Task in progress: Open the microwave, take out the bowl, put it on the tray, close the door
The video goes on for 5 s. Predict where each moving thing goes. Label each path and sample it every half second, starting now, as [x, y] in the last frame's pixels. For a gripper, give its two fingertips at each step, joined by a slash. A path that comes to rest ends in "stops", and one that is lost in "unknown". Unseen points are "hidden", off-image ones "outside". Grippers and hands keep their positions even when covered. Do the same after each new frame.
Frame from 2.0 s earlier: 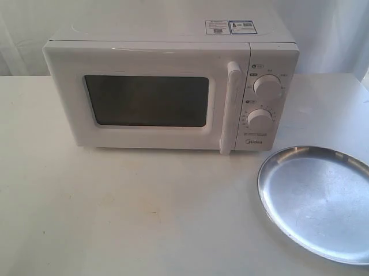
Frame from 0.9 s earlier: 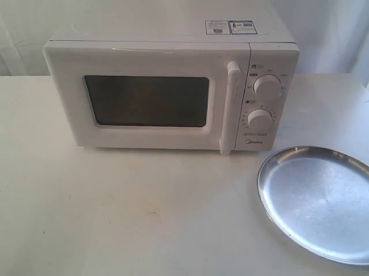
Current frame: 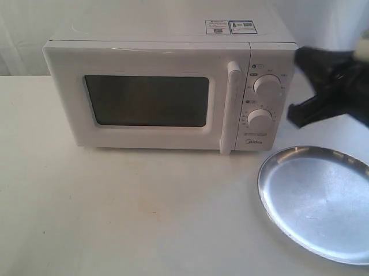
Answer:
white microwave door: [148, 97] [148, 97] [148, 97] [148, 97] [148, 99] [145, 109] [142, 119] [133, 130] [117, 145] [70, 165] [33, 158]
robot's right gripper: [303, 48]/[303, 48] [229, 131]/[229, 131] [220, 135]/[240, 114] [217, 112]/[225, 104] [216, 116]/[224, 107] [190, 145]/[194, 136] [187, 165]/[197, 134] [215, 171]/[216, 169] [202, 127]/[202, 127] [192, 116]/[193, 116] [149, 97]/[166, 77]

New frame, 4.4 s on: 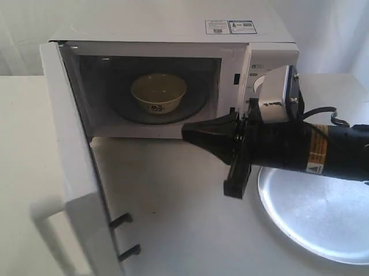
white microwave door: [79, 167] [33, 158] [34, 158] [34, 158] [33, 158] [33, 158] [33, 158] [33, 158] [33, 158] [35, 159] [46, 160]
cream ceramic bowl: [159, 93] [159, 93] [162, 86] [157, 89] [299, 152] hidden hidden hidden [303, 172] stops
robot's right gripper: [183, 130]/[183, 130] [160, 95]/[173, 80] [139, 116]/[156, 94] [141, 110]/[142, 108] [274, 175]/[276, 173] [289, 180]/[291, 177] [277, 187]/[294, 171] [235, 136]/[235, 136] [288, 75]/[288, 75] [261, 116]/[261, 116] [254, 121]/[254, 121]

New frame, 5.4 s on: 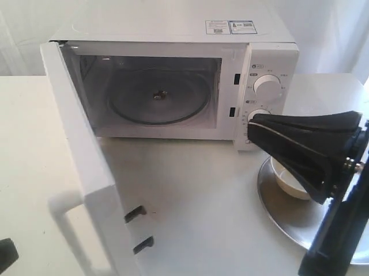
white microwave door: [88, 164] [127, 136] [141, 118] [148, 99] stops
robot's right gripper: [248, 123]/[248, 123] [185, 153]/[185, 153] [164, 116]/[164, 116] [210, 73]/[210, 73] [203, 80]/[203, 80] [170, 53]/[171, 52] outside outside stops

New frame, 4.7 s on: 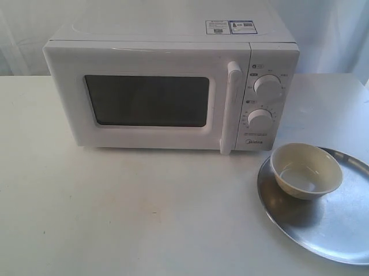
robot's right gripper: outside outside outside outside outside outside [356, 161]/[356, 161] outside outside outside outside

